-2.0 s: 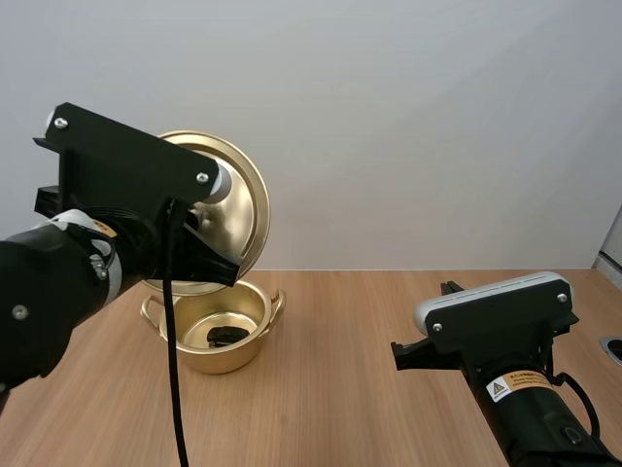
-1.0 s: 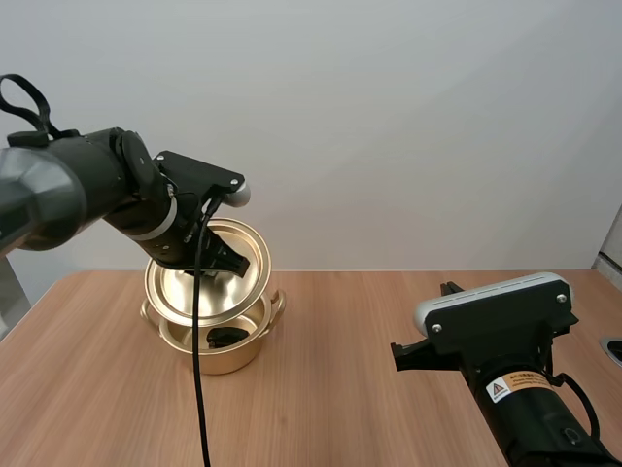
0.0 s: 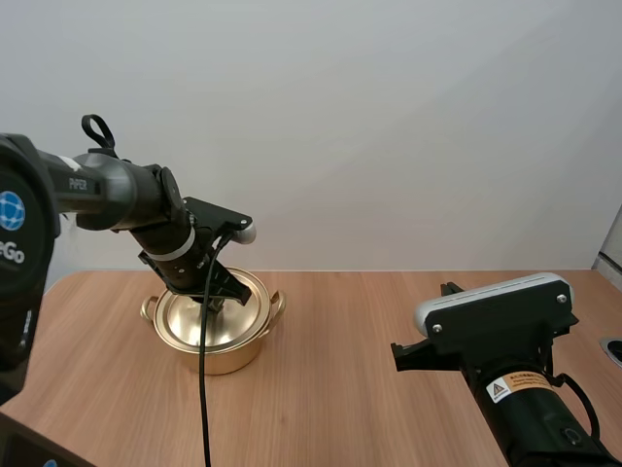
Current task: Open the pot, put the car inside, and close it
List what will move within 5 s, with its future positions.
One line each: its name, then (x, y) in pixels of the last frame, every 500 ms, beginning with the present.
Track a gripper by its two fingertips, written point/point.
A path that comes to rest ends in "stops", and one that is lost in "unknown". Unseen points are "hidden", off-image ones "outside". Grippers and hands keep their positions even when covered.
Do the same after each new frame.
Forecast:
robot's left gripper: (206, 298)/(220, 305) (204, 295)/(219, 302) (207, 308)/(221, 315) (205, 308)/(222, 316) (196, 294)/(228, 310) (182, 170)/(224, 183) (138, 85)/(199, 89) (126, 139)/(193, 146) (106, 191)/(178, 197) (135, 246)/(197, 252) (126, 262)/(187, 264)

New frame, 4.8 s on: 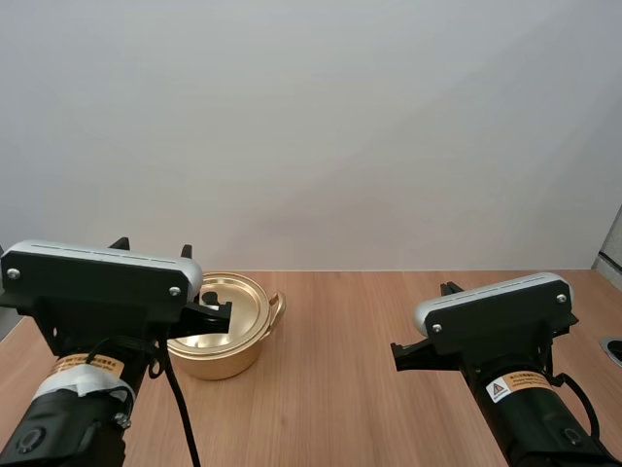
robot's left gripper: (126, 249)/(188, 256) (134, 281)/(190, 277) (170, 313)/(208, 313) (193, 327)/(193, 327) (193, 328)/(193, 328) (186, 305)/(186, 305) (187, 306)/(187, 306) (192, 331)/(193, 331) stops

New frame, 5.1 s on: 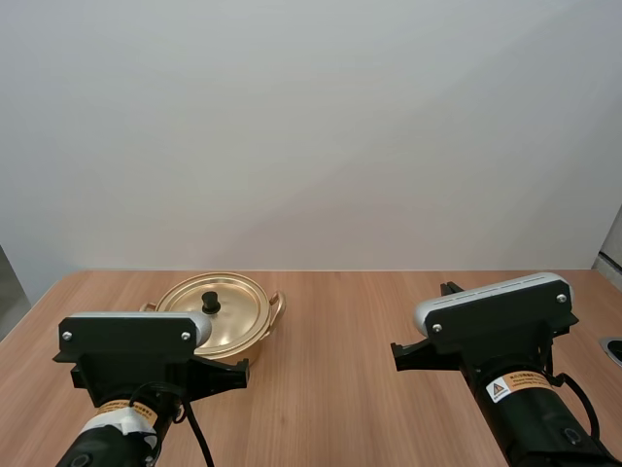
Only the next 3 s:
robot's right gripper: (451, 291)/(451, 291) (451, 291)/(451, 291) (435, 338)/(435, 338) (433, 346)/(433, 346) stops

